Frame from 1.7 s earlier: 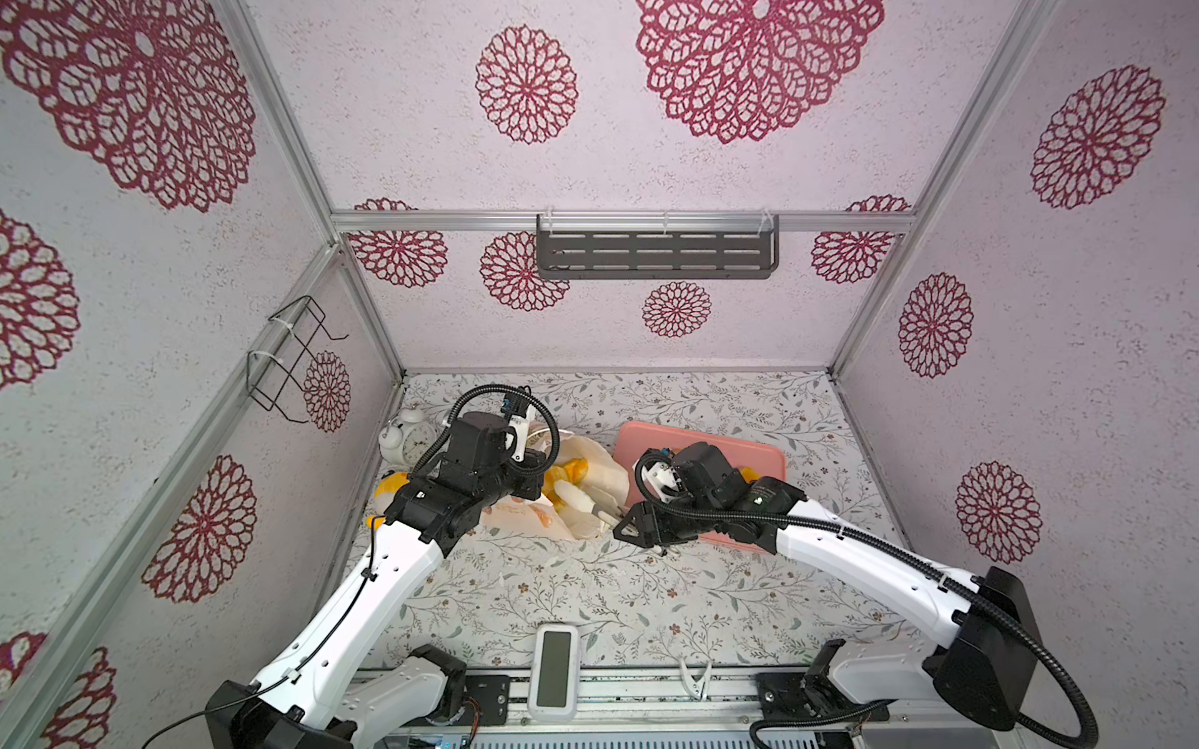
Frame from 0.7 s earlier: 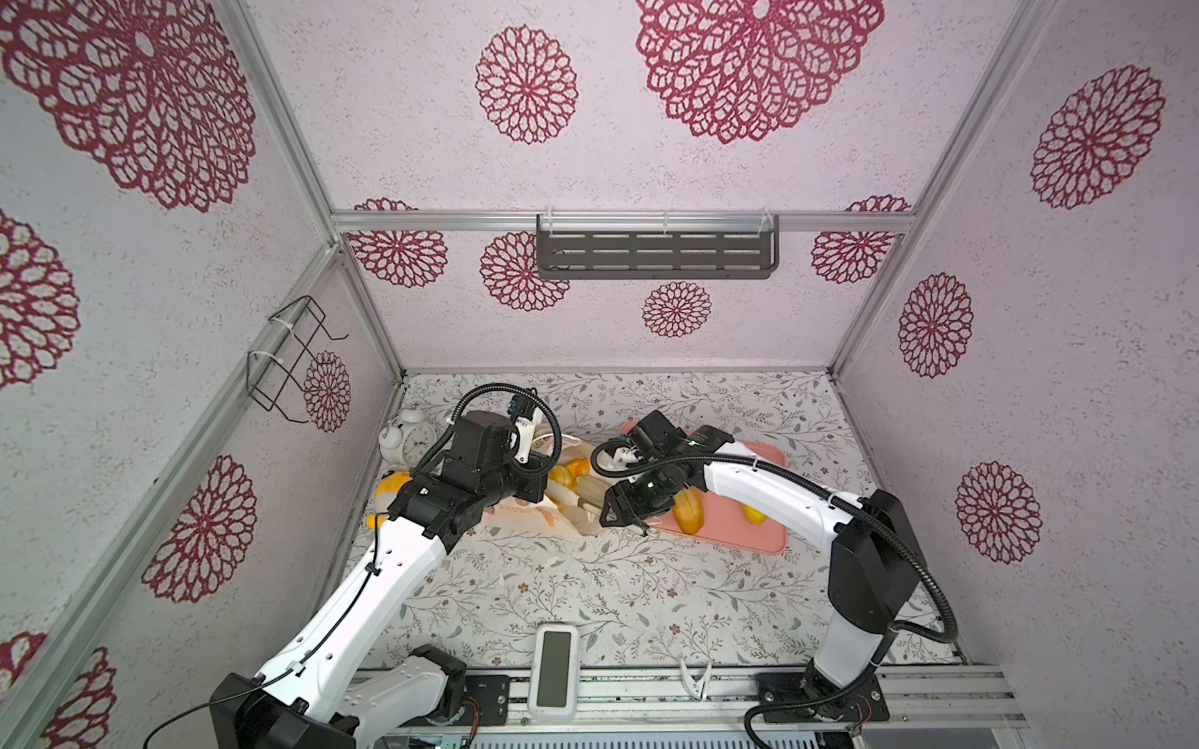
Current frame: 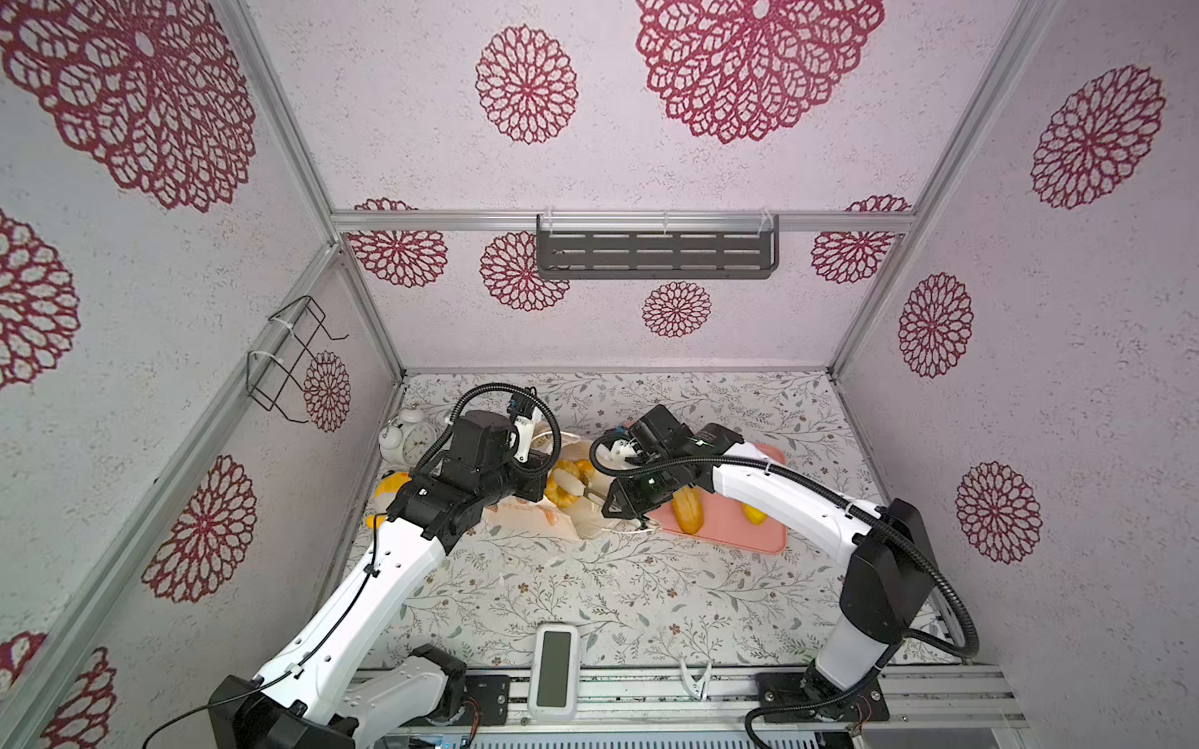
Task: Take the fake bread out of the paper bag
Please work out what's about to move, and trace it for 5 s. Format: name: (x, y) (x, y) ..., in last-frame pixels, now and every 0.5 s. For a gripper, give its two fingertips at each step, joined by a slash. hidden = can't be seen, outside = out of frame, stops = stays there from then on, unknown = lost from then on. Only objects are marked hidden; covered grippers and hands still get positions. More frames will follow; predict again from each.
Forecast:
ring-shaped bread: (568, 481) (574, 476) (581, 471) (583, 458) (598, 454) (643, 438) (700, 450) (743, 465) (728, 459) (718, 461) (714, 461)
robot's left gripper: (548, 460)/(548, 460) (542, 454)/(542, 454) (540, 452)/(540, 452) (536, 445)/(536, 445) (540, 442)/(540, 442) (541, 440)/(541, 440) (537, 437)/(537, 437) (534, 440)/(534, 440) stops
robot's right gripper: (605, 513)/(615, 509) (617, 504)/(627, 501) (623, 510)/(633, 506) (628, 503)/(637, 499) (648, 507)/(657, 502) (685, 503)/(695, 499) (733, 513)/(747, 512) (751, 517)/(765, 518) (734, 496)/(747, 497) stops

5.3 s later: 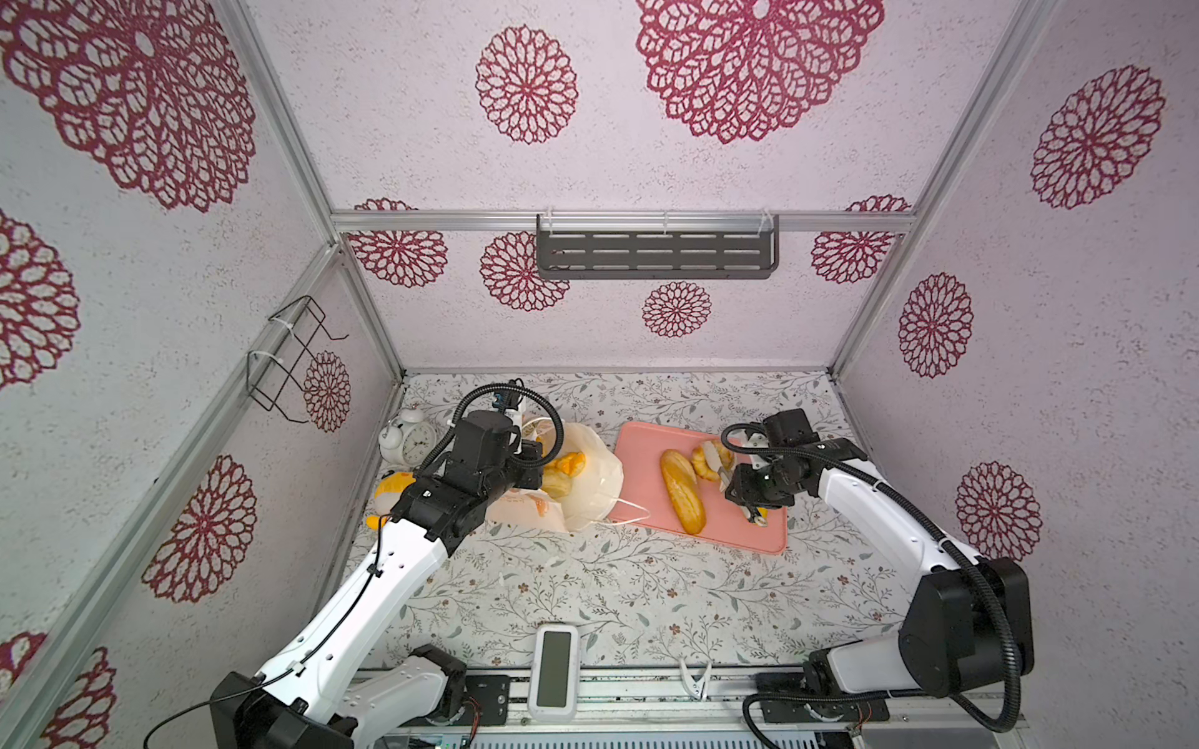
paper bag: (551, 477) (551, 477) (551, 477) (551, 477) (551, 477) (551, 477) (551, 477) (553, 484) (556, 491) stops
pale oval bread: (556, 483) (556, 483) (556, 483) (556, 483) (556, 483) (556, 483) (556, 483) (559, 487) (560, 491) (560, 511) (562, 504)
orange croissant bread: (570, 464) (570, 464) (570, 464) (570, 464) (570, 464) (570, 464) (570, 464) (571, 468) (571, 474) (579, 496) (579, 489)
robot's left gripper: (532, 446)/(532, 446) (532, 446)/(532, 446) (532, 446)/(532, 446) (532, 446)/(532, 446) (533, 445)/(533, 445) (534, 445)/(534, 445) (534, 445)/(534, 445) (547, 454)/(547, 454) (552, 467)/(552, 467) (545, 483)/(545, 483) (549, 482)/(549, 482)
robot's right gripper: (726, 496)/(742, 498) (726, 499)/(744, 501) (726, 498)/(746, 500) (729, 493)/(748, 495) (735, 495)/(759, 497) (733, 492)/(762, 495) (731, 482)/(756, 485) (697, 481)/(714, 478) (670, 539)/(684, 526) (665, 555)/(681, 539) (640, 561)/(658, 543)

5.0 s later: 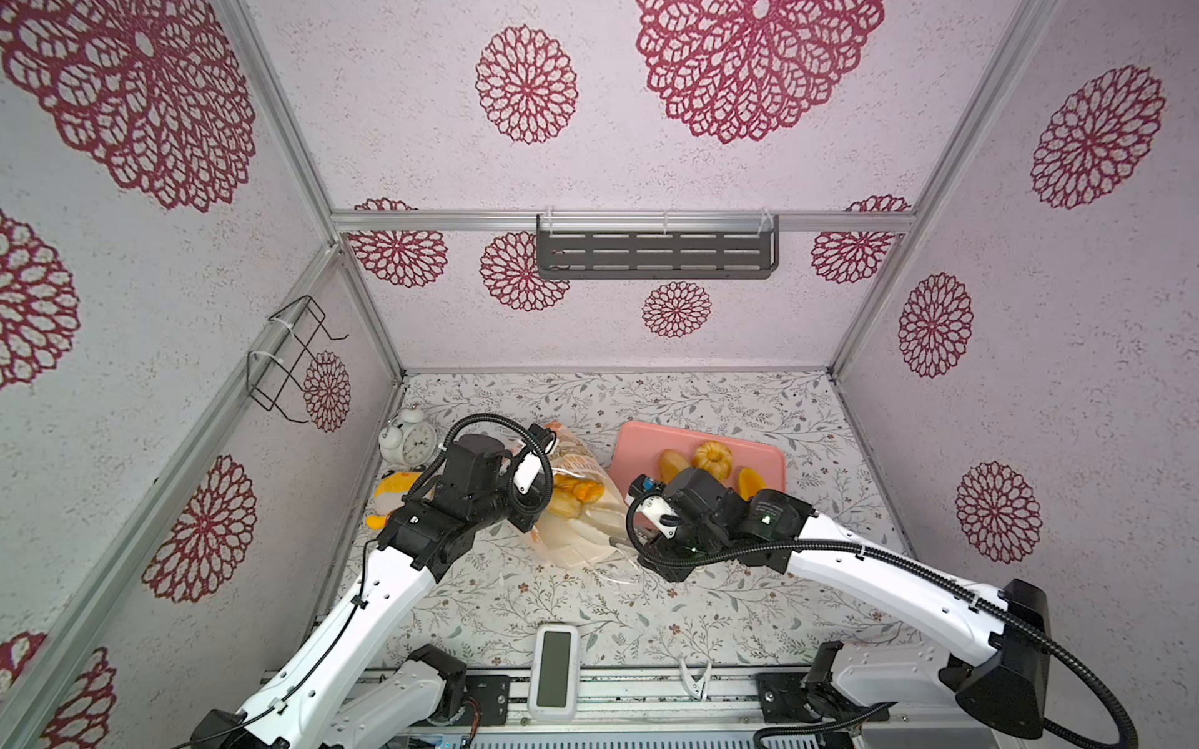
pale oval bread: (562, 504) (563, 502) (565, 502) (565, 501) (567, 496) (586, 479) hidden hidden hidden hidden hidden
orange croissant bread: (579, 489) (576, 489) (575, 486) (576, 484) (576, 478) (571, 464) stops
robot's left gripper: (549, 482)/(549, 482) (551, 480)/(551, 480) (552, 481)/(552, 481) (554, 482)/(554, 482) (556, 474)/(556, 474) (549, 462)/(549, 462) stops
robot's right gripper: (640, 561)/(658, 543) (634, 545)/(651, 524) (621, 540)/(638, 515) (614, 537)/(629, 512) (612, 535)/(618, 523) (647, 528)/(655, 515) (729, 528)/(742, 520) (744, 535)/(757, 527) (720, 542)/(731, 533) stops

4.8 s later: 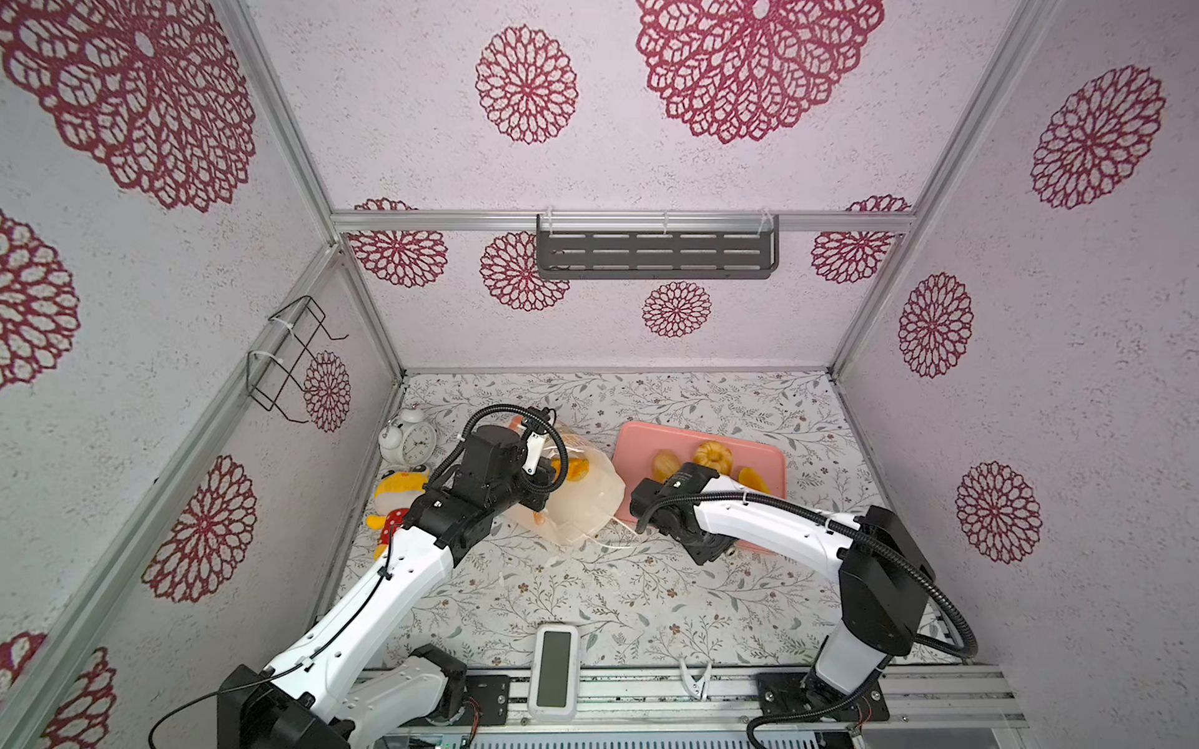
robot's right gripper: (723, 542)/(736, 530) (721, 546)/(739, 529) (719, 537)/(738, 520) (718, 529)/(738, 512) (706, 513)/(728, 496) (682, 501)/(700, 491) (646, 540)/(660, 535) (604, 541)/(620, 537) (590, 516)/(611, 509) (590, 511)/(613, 503) (578, 501)/(599, 495)

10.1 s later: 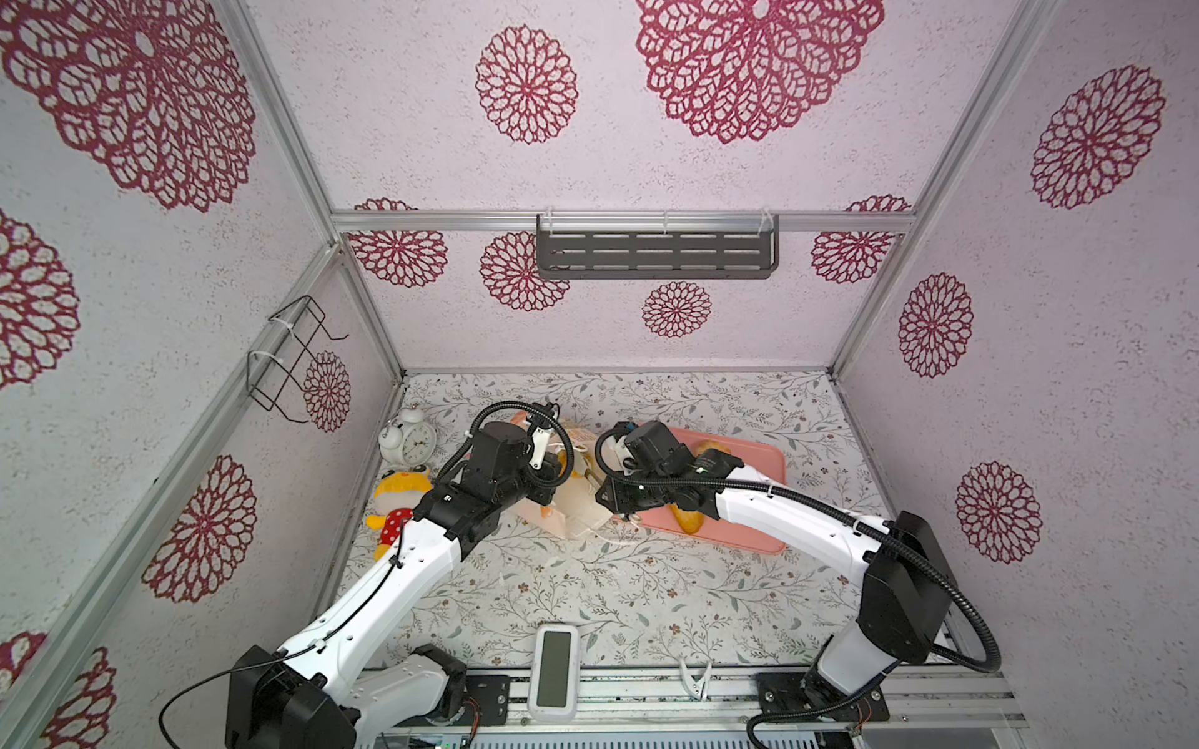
robot's right gripper: (596, 498)/(607, 497) (599, 501)/(610, 500) (586, 484)/(606, 483) (585, 478)/(608, 478) (578, 488)/(599, 489) (578, 486)/(589, 487) (585, 484)/(594, 485) (591, 505)/(600, 505) (602, 506)/(612, 505) (599, 485)/(615, 485) (599, 472)/(617, 474)

